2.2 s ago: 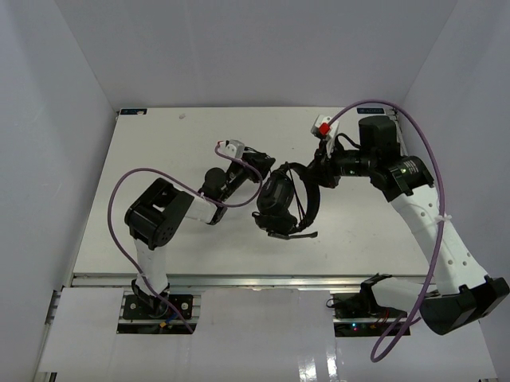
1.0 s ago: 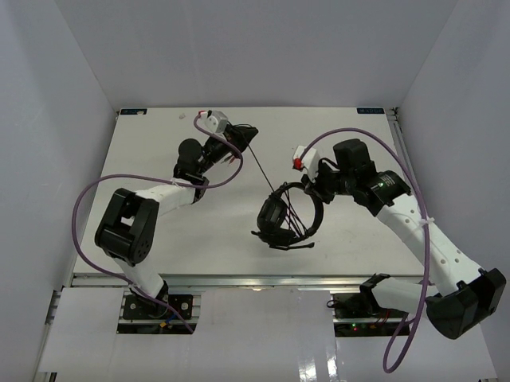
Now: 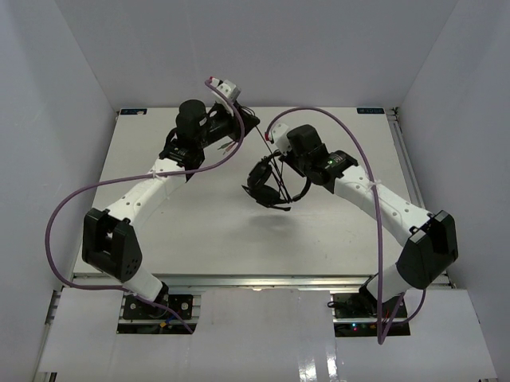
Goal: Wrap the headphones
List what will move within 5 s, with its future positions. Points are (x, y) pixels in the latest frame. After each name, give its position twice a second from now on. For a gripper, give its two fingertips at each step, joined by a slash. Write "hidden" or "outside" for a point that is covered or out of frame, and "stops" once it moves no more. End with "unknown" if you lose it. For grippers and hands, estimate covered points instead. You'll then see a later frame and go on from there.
black wired headphones: (276, 182) (276, 162) (285, 153) (290, 149) (292, 144) (291, 141) (292, 135) (290, 136) (290, 136) (291, 140) (294, 149)
robot's left gripper: (258, 118)/(258, 119) (269, 131)/(269, 131) (294, 159)/(294, 159) (301, 195)/(301, 195) (300, 205)/(305, 207) (298, 217)/(299, 218) (301, 221)/(302, 222) (319, 226)/(320, 227) (296, 235)/(297, 236) (281, 216)/(282, 217) (260, 211)/(276, 221)
robot's right gripper: (301, 160)/(303, 158) (303, 145)/(304, 144) (310, 138)/(311, 137) (317, 138)/(318, 138) (320, 134)/(321, 133) (320, 133)/(322, 132) (319, 131)/(320, 131) (317, 132)/(318, 132) (317, 132)/(319, 131) (319, 135)/(320, 134) (321, 144)/(322, 144)

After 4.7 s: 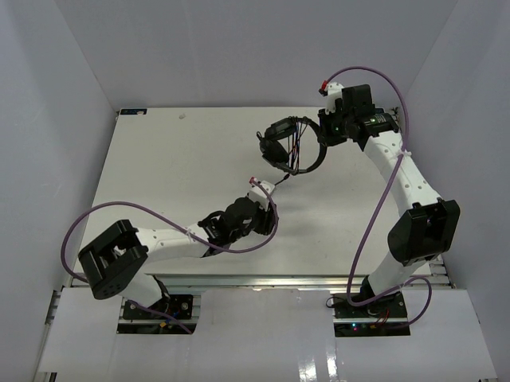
black wired headphones: (292, 146) (295, 152) (290, 160) (296, 133) (301, 114) (296, 136) (281, 161) (278, 165) stops
robot's left gripper: (268, 211)/(279, 218) (250, 207)/(268, 218) (233, 216)/(251, 224) (226, 216)/(244, 222) (222, 218)/(241, 222) (218, 220)/(236, 224) (218, 228)/(234, 230) (251, 246)/(262, 254) (263, 224)/(275, 232) (267, 197)/(279, 199) (236, 194)/(248, 192)
robot's right gripper: (319, 139)/(321, 139) (322, 145)/(323, 144) (315, 154)/(316, 154) (314, 127)/(315, 127) (332, 105)/(333, 105) (319, 139)/(321, 139) (304, 159)/(305, 159) (301, 162)/(302, 162) (299, 157)/(301, 157) (302, 166)/(303, 166) (302, 163)/(303, 163)

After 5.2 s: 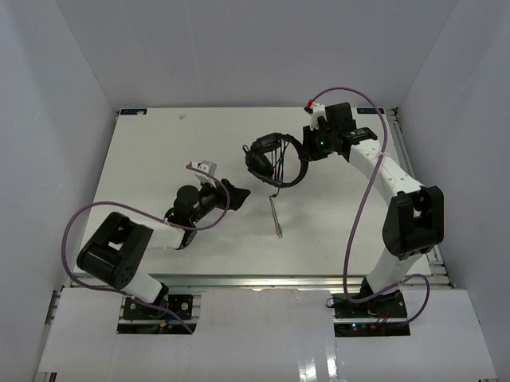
black wired headphones: (276, 161) (272, 154) (271, 155) (272, 157) (274, 170) (272, 183) (271, 188) (269, 192) stops
robot's left gripper: (235, 186)/(250, 191) (255, 196)/(268, 210) (267, 185)/(270, 188) (260, 179)/(261, 180) (258, 169)/(261, 172) (251, 170)/(255, 173) (242, 172)/(246, 174) (222, 148)/(231, 151) (202, 159)/(219, 165) (192, 182)/(210, 193) (194, 200)/(211, 209)
robot's right gripper: (300, 156)/(301, 156) (295, 151)/(296, 151) (292, 152)/(293, 152) (295, 152)/(296, 152) (297, 163)/(298, 162) (290, 173)/(291, 172) (294, 185)/(295, 184) (288, 181)/(290, 180) (288, 179)/(305, 164) (314, 170)/(337, 154) (325, 173)/(352, 162)

